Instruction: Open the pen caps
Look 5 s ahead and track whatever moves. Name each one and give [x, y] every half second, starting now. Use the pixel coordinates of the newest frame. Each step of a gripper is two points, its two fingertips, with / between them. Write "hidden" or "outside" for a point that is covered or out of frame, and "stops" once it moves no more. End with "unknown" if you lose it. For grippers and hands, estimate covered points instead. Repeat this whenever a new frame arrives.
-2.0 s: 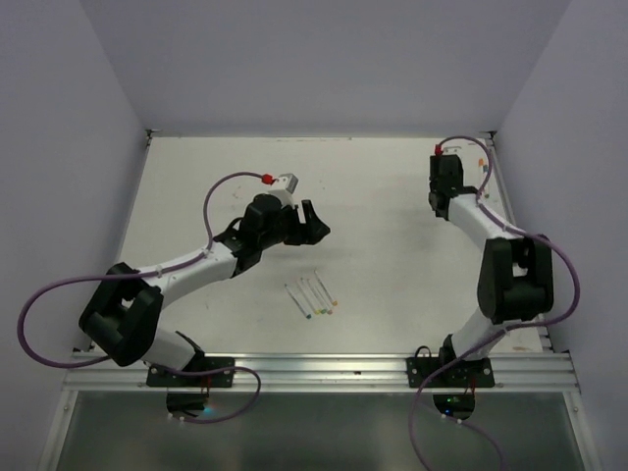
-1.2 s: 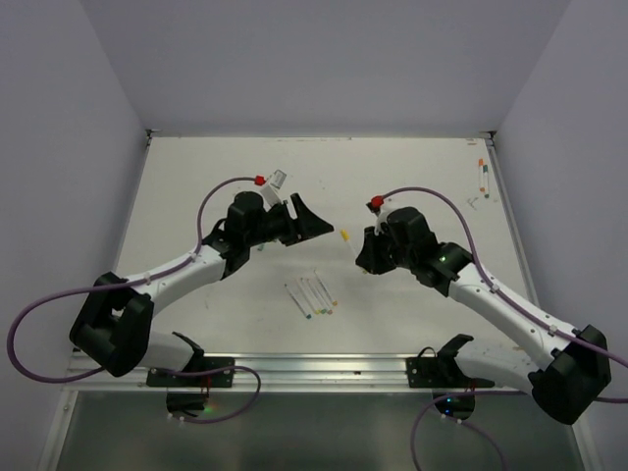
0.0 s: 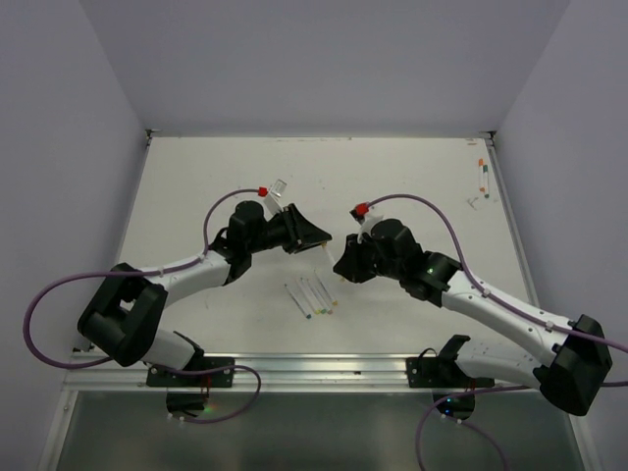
white pen body with yellow end: [333, 262] [332, 262] [333, 262] hidden hidden hidden hidden hidden hidden [334, 289] [334, 289]
yellow pen cap: [323, 240] [323, 240] [324, 240] [327, 243] [322, 241] [285, 197] [295, 212] hidden hidden hidden hidden
robot's left gripper: [326, 239]/[330, 236] [329, 237]/[330, 236] [330, 237]/[331, 236] [331, 243]/[332, 241] [327, 242]/[329, 240] [282, 190]/[284, 189] [296, 210]/[299, 210] [294, 215]/[297, 214] [299, 220]/[302, 219] [312, 224]/[315, 225] [306, 230]/[309, 230]
robot's right gripper: [335, 267]/[338, 266] [330, 269]/[339, 266] [326, 264]/[328, 264] [329, 273]/[332, 271] [327, 272]/[330, 271] [343, 300]/[347, 298] [340, 282]/[343, 281] [333, 288]/[337, 286] [326, 288]/[334, 285] [340, 267]/[373, 260] [365, 263]/[402, 260]

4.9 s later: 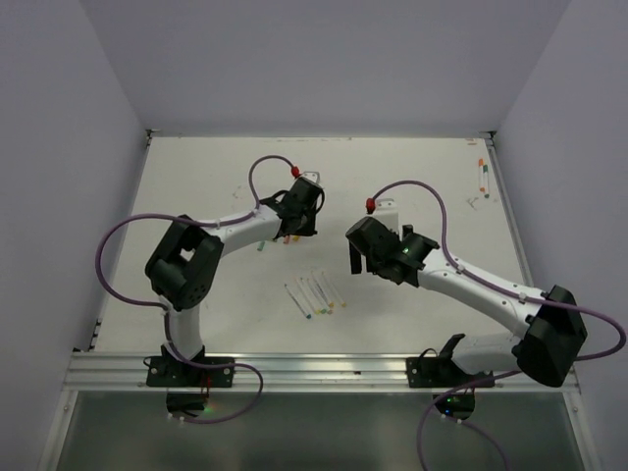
robot's left gripper: [307, 229]/[310, 230] [304, 234]/[306, 235] [294, 234]/[313, 237] [304, 209]/[326, 213] [316, 209]/[338, 213] [325, 213]/[345, 217] [327, 215]/[346, 220] stops
robot's right gripper: [361, 260]/[397, 257] [384, 256]/[423, 257] [394, 250]/[433, 253] [429, 201]/[461, 213] [453, 185]/[478, 195] [468, 177]/[484, 182] [469, 180]/[484, 184] [470, 181]/[486, 184] [470, 185]/[486, 188] [470, 190]/[486, 193] [474, 181]/[490, 184]

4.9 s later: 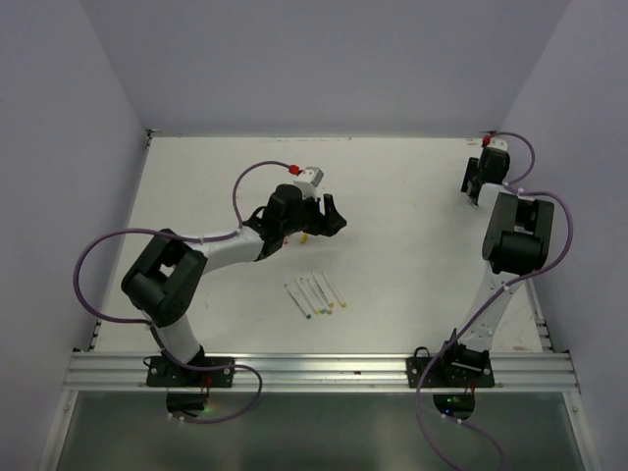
robot's left gripper: [326, 218]/[345, 222] [327, 219]/[346, 223] [326, 218]/[345, 222] [325, 219]/[344, 223] [323, 219]/[342, 222] [324, 219]/[342, 222] [322, 218]/[340, 221] [317, 221]/[335, 224] [318, 227]/[336, 230] stops
robot's right gripper: [472, 185]/[488, 189] [475, 177]/[490, 180] [472, 184]/[487, 187] [474, 185]/[485, 186] [474, 186]/[480, 186] [474, 186]/[475, 186] [448, 199]/[448, 199] [442, 189]/[451, 191] [439, 192]/[454, 198] [448, 191]/[461, 197] [456, 193]/[457, 193]

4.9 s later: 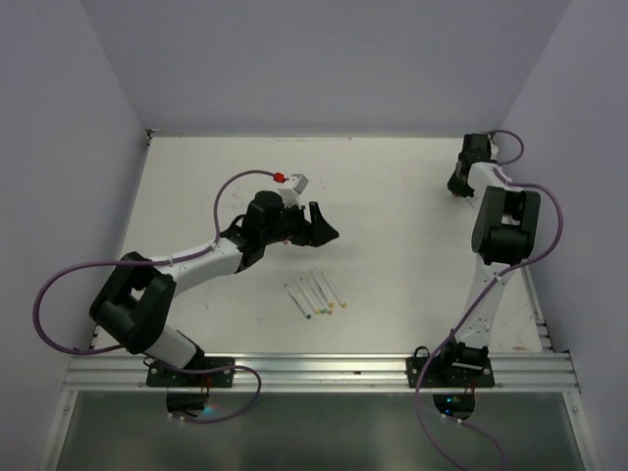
white pen body with orange end: [461, 184] [451, 199] [401, 221] [371, 241] [346, 260] [346, 258] [344, 257] [341, 257] hidden [352, 275] hidden
orange pen cap: hidden hidden [401, 199] [364, 218] [336, 238] [338, 235] hidden hidden hidden hidden hidden
robot's left gripper: [319, 230]/[337, 233] [323, 232]/[340, 235] [321, 231]/[335, 230] [332, 235]/[343, 229] [339, 235]/[348, 230] [343, 232]/[346, 230] [345, 231]/[345, 231] [343, 234]/[343, 233] [334, 239]/[335, 239] [311, 207]/[311, 207] [301, 199]/[301, 198]
robot's right gripper: [456, 193]/[457, 194] [448, 206]/[449, 206] [402, 233]/[403, 233] [375, 254]/[376, 254] [352, 273]/[353, 272] [350, 268]/[351, 268] [345, 267]/[351, 265] [337, 259]/[340, 259] [335, 268]/[339, 267] [358, 289]/[361, 287] [365, 288]/[369, 287]

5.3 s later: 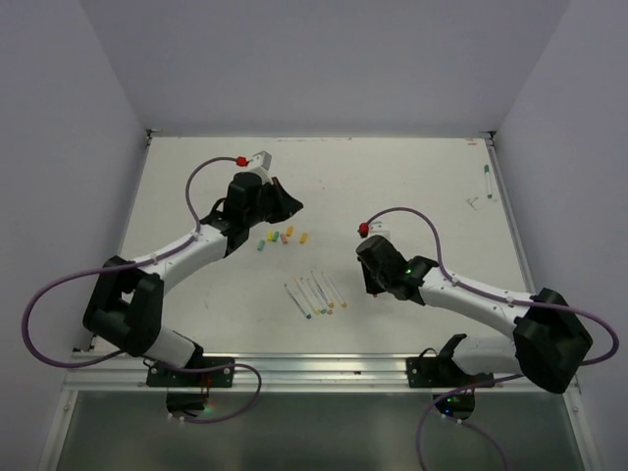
white pen body with orange end: [366, 279] [349, 285] [343, 289] stops
robot's left gripper: [300, 205]/[300, 205] [312, 225]/[313, 225] [311, 236]/[312, 236] [311, 237]/[316, 238] [305, 233]/[320, 234] [319, 213]/[336, 214] [317, 221]/[335, 223] [317, 222]/[335, 224] [318, 221]/[336, 223] [323, 223]/[337, 225] [330, 227]/[341, 228]
robot's right gripper: [367, 281]/[371, 280] [348, 288]/[351, 287] [336, 287]/[354, 281] [385, 226]/[409, 230] [430, 198]/[453, 207] [466, 189]/[490, 196] [479, 190]/[501, 195] [484, 188]/[502, 190] [483, 189]/[486, 189] [483, 194]/[484, 194] [464, 208]/[465, 207]

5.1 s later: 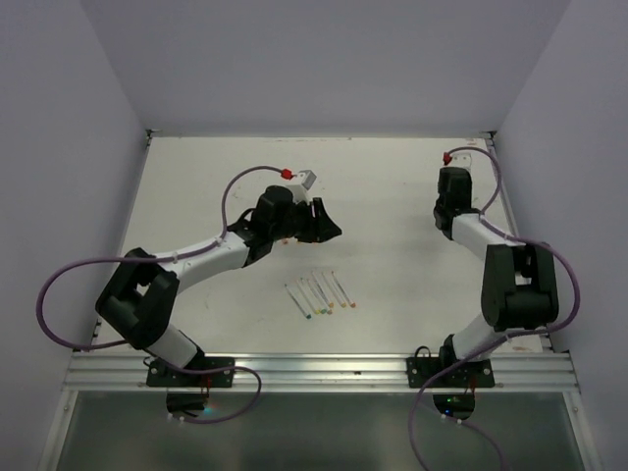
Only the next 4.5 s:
white pen with green cap: hidden hidden [359, 260] [348, 265] [344, 265] [350, 272] [361, 274] stops
robot's left gripper: [329, 230]/[340, 231] [326, 234]/[337, 235] [328, 250]/[341, 249] [334, 245]/[348, 243] [339, 244]/[347, 242] [343, 244]/[346, 243] [342, 243]/[344, 242] [327, 241]/[335, 239] [318, 247]/[325, 245] [318, 251]/[324, 249]
robot's right gripper: [461, 203]/[462, 203] [405, 226]/[406, 226] [368, 267]/[368, 267] [353, 273]/[354, 273] [346, 277]/[346, 276] [347, 269]/[348, 269] [345, 270]/[357, 267] [349, 272]/[381, 265] [358, 280]/[380, 276] [365, 276]/[366, 276]

